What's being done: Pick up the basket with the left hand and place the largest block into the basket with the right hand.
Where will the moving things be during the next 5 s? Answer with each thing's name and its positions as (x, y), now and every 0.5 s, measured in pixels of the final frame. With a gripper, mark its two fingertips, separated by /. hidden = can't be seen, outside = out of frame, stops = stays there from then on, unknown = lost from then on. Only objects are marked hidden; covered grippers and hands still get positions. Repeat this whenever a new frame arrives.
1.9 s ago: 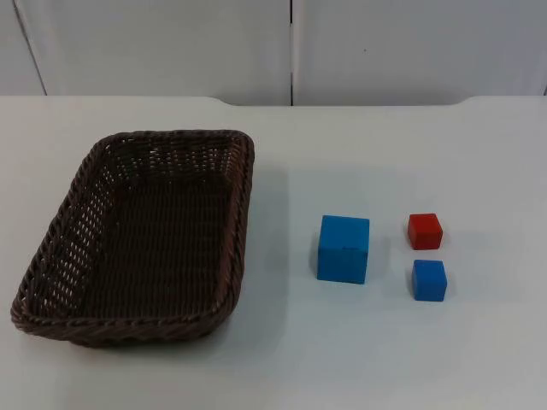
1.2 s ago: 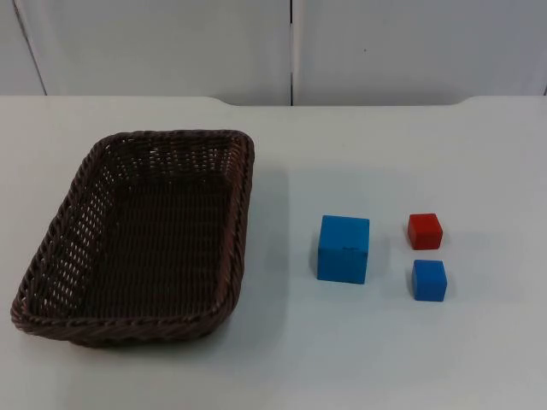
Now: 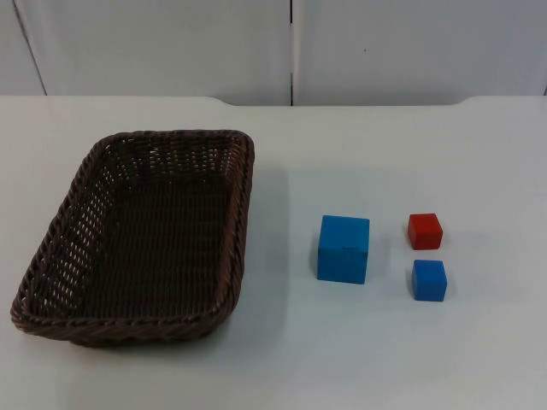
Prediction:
robot's left gripper: outside outside outside outside outside outside/(48, 154) (19, 197)/(93, 190) (49, 232)/(116, 226) (63, 239)/(111, 234) (85, 234)/(94, 233) (86, 213)/(95, 211)

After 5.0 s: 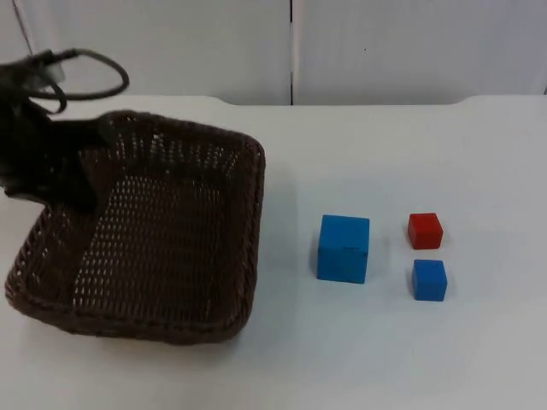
dark brown wicker basket: (145, 230) (129, 222) (127, 253) (133, 257) stops
robot's left gripper: (86, 213)/(95, 211) (50, 195)/(61, 192) (40, 231)/(52, 226) (45, 234)/(57, 229) stops

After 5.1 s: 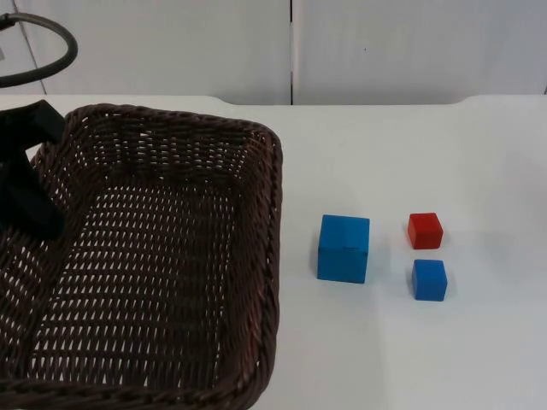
dark brown wicker basket: (132, 258) (132, 259) (130, 260) (128, 261) (127, 262) (125, 263) stops
large blue cube: (344, 249) (344, 249) (344, 249) (344, 249) (344, 249) (343, 245) (343, 237) (342, 229) (358, 169) (380, 122) (387, 97)
robot's right gripper: outside (535, 126)/outside (393, 156)/(421, 104) (359, 228)/(376, 172) (333, 251)/(345, 194) (333, 273)/(344, 216) (334, 260)/(341, 229) (332, 245)/(337, 214) (345, 186)/(348, 152) (368, 135)/(372, 99) (374, 111)/(379, 74)

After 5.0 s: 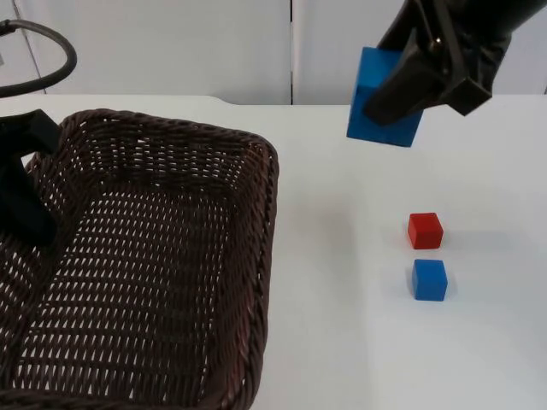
dark brown wicker basket: (123, 265) (123, 264) (124, 264) (124, 264) (124, 264) (124, 265) (124, 266) (124, 266) (125, 266) (130, 263) (135, 260)
large blue cube: (387, 97) (301, 114) (215, 132) (176, 158) (179, 193) (186, 212) (189, 213) (190, 212) (193, 213) (202, 211) (210, 210)
robot's right gripper: (374, 111)/(379, 74) (311, 109)/(320, 73) (195, 156)/(212, 114) (151, 159)/(178, 129) (161, 210)/(186, 180) (147, 212)/(188, 172) (134, 143)/(177, 102) (255, 111)/(291, 83) (297, 77)/(328, 50) (338, 77)/(367, 45) (381, 82)/(409, 46)

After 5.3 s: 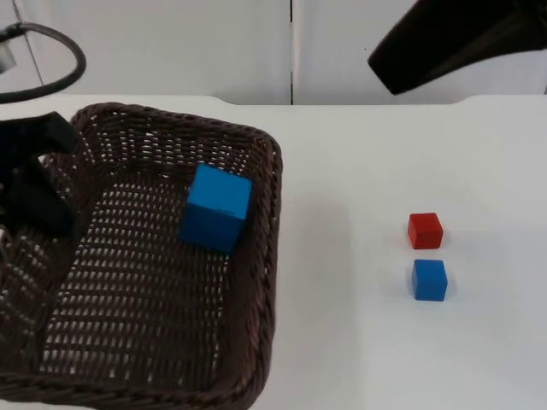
dark brown wicker basket: (138, 258) (174, 265) (190, 270) stops
large blue cube: (215, 208) (242, 220) (253, 226) (255, 229) stops
robot's left gripper: (56, 232)/(67, 228) (117, 244)/(126, 240) (132, 260)/(140, 256) (128, 263)/(156, 248) (116, 220)/(167, 194) (37, 63)/(103, 41) outside outside outside outside outside
robot's right gripper: (391, 65)/(420, 30) (419, 29)/outside (419, 30)/outside (424, 34)/(451, 0) (436, 36)/outside outside outside outside outside outside outside

